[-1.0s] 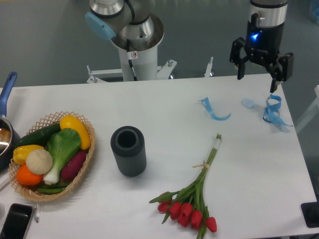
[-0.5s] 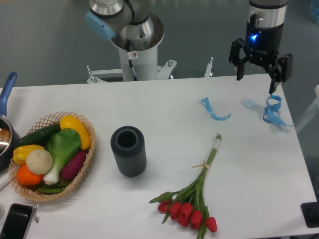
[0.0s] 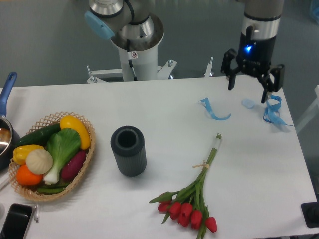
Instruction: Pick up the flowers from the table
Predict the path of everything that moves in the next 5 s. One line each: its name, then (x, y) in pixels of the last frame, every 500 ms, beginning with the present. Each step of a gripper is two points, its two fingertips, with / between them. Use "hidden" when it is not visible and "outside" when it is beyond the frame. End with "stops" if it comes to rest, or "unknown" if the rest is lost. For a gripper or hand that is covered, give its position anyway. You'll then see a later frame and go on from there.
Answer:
red tulip bouquet: (193, 193) (193, 193) (193, 193) (193, 193) (193, 193) (193, 193) (193, 193) (193, 193) (192, 193) (193, 194) (206, 197)
gripper: (262, 99)/(232, 88) (240, 134)/(210, 123) (224, 161)/(195, 150) (216, 170)/(189, 158) (211, 179)/(186, 166) (210, 184)/(186, 171) (209, 187)/(185, 174) (206, 187)/(186, 176) (201, 186)/(191, 180) (199, 185)/(194, 182) (218, 189)/(211, 186)

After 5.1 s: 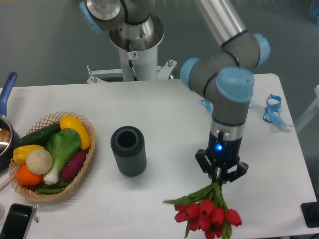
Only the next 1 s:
red tulip bouquet: (210, 198) (202, 179) (219, 148)
gripper: (221, 188)/(214, 185) (206, 164)/(198, 162) (219, 150)/(210, 147)

